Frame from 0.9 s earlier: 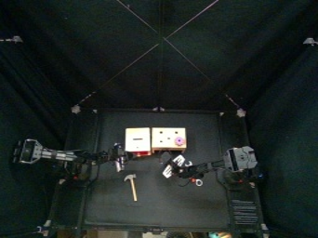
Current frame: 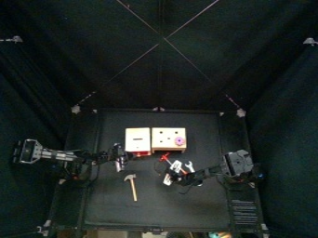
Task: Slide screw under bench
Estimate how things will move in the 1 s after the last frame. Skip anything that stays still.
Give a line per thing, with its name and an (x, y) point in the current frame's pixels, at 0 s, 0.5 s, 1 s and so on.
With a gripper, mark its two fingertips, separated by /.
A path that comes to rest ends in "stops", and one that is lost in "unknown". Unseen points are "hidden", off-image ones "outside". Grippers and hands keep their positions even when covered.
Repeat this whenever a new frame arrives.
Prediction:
robot's right gripper: (165, 166)/(166, 166) (166, 160)/(166, 159) (166, 156)/(166, 156)

